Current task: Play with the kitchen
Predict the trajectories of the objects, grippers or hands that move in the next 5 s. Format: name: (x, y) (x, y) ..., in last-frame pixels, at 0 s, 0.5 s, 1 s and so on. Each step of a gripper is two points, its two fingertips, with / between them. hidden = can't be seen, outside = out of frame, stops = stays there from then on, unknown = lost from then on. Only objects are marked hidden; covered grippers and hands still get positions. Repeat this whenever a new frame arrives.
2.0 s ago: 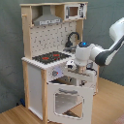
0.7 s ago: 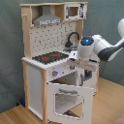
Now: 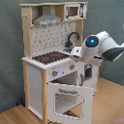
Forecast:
gripper: (77, 61)/(89, 65) (80, 57)/(92, 60) (83, 53)/(95, 57) (86, 49)/(97, 53) (87, 45)/(99, 49) (88, 44)/(99, 47) (86, 45)/(97, 47) (83, 50)/(93, 50) (79, 57)/(89, 55) (74, 59)/(84, 57) (72, 59)/(81, 59)

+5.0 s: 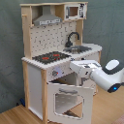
gripper: (72, 59)/(81, 59) (71, 59)/(79, 60) (70, 59)/(77, 60) (70, 60)/(77, 62) (70, 61)/(76, 63) (71, 61)/(76, 64) (73, 61)/(78, 65) (75, 61)/(79, 65) (77, 61)/(80, 66) (77, 61)/(81, 66) (77, 61)/(80, 67)

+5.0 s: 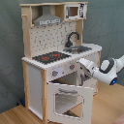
gripper: (77, 61)/(80, 67) (76, 63)/(79, 68) (75, 65)/(79, 69) (73, 65)/(78, 68) (72, 65)/(76, 68) (70, 65)/(75, 68) (70, 65)/(74, 68) (72, 67)/(72, 67) stops

